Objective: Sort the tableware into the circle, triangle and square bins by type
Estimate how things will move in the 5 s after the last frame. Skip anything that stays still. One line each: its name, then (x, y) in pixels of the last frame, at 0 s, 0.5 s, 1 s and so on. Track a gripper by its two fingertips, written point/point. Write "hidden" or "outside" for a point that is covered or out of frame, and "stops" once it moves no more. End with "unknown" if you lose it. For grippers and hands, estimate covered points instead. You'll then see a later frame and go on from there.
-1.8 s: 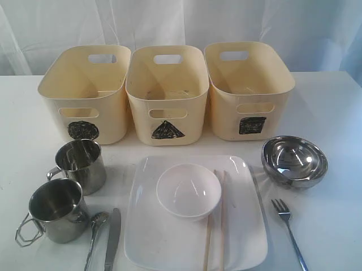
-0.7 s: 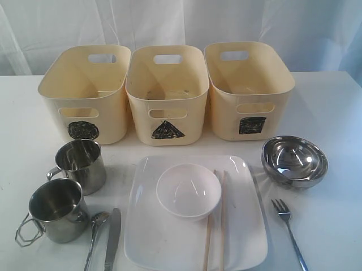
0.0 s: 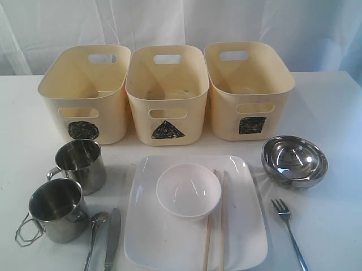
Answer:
steel mug: (80, 167) (80, 167) (80, 167) (80, 167) (80, 167) (82, 164) (83, 163) (84, 163) (91, 159) (94, 148) (91, 92)
steel mug with wire handle: (57, 211) (57, 211) (57, 211) (57, 211) (57, 211) (57, 211) (57, 216) (57, 220) stops
black robot gripper: outside (16, 148)/(25, 134) (34, 157)/(42, 146) (50, 168)/(59, 158) (55, 176)/(64, 166) (60, 174)/(68, 164) (60, 177)/(69, 167) (61, 182)/(70, 172) (66, 181)/(75, 169) (63, 173)/(77, 160) (58, 131)/(74, 110)

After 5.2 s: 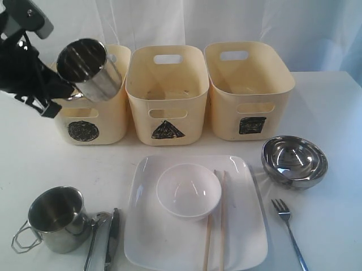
steel mug: (89, 70) (97, 27) (87, 55) (96, 82) (101, 95) (104, 100) (103, 103) stops
black robot gripper: (57, 114)/(73, 90) (83, 59)/(88, 46) (78, 71)/(90, 59) (89, 94)/(101, 83) (96, 103)/(107, 92) (98, 92)/(107, 79) (87, 80)/(94, 65) (64, 90)/(71, 80) (34, 181)/(42, 167) (20, 213)/(29, 199) (5, 244)/(15, 230)

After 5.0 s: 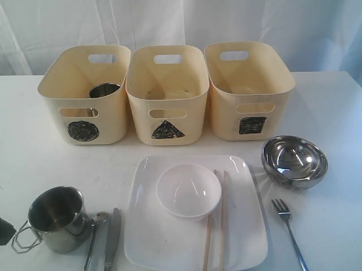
steel mug with wire handle: (57, 220) (57, 220) (57, 220) (60, 210) (63, 169) (65, 82) (78, 69) (91, 57) (94, 60) (99, 75) (100, 84)
black robot gripper: (5, 244)/(15, 230) (19, 246)/(29, 233) (26, 248)/(38, 235) (26, 242)/(39, 225) (25, 207)/(39, 185) (35, 123)/(45, 100) (55, 99)/(65, 80) (75, 75)/(86, 60) (80, 75)/(93, 60) (83, 74)/(97, 59) (89, 83)/(102, 68)

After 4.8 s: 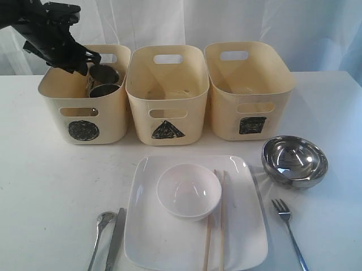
steel mug with wire handle: (102, 84) (97, 85) (93, 87) (88, 88) stops
white bowl: (189, 192) (189, 192) (189, 192) (189, 192) (189, 192) (189, 192) (189, 182) (191, 159) (134, 75) (90, 43) (96, 61)
black robot gripper: (85, 74)/(100, 59) (94, 96)/(107, 82) (104, 118)/(114, 106) (114, 139)/(121, 130) (152, 171)/(157, 162) (166, 186)/(173, 167) (175, 185)/(183, 160) (174, 160)/(183, 138) (118, 78)/(125, 61) (75, 49)/(84, 31) (82, 66)/(92, 49)

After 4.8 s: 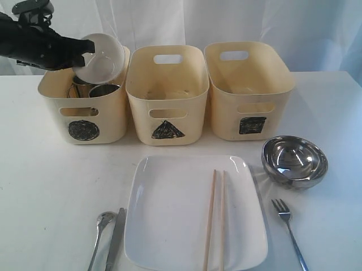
white bowl: (98, 59) (92, 63) (86, 68) (88, 78) (101, 80) stops
black robot gripper: (84, 64)/(94, 47) (78, 69)/(88, 52) (72, 73)/(82, 56) (75, 75)/(80, 58) (68, 75)/(72, 63) (63, 129)/(68, 119) (61, 212)/(67, 199) (69, 265)/(76, 253) (89, 270)/(96, 264) (92, 270)/(110, 267) (91, 270)/(115, 267)

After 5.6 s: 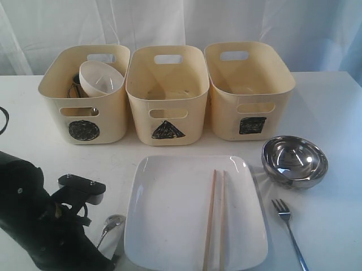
steel spoon: (93, 255) (88, 231) (92, 167) (117, 58) (137, 51) (151, 71) (158, 111) stops
black robot gripper: (93, 270)/(114, 266) (105, 243)/(118, 235) (122, 180)/(128, 169) (144, 76)/(148, 66) (154, 59)/(158, 49) (160, 54)/(163, 44) (146, 45)/(149, 34) (90, 105)/(95, 92) (73, 219)/(83, 206) (93, 267)/(104, 254) (110, 270)/(123, 261)

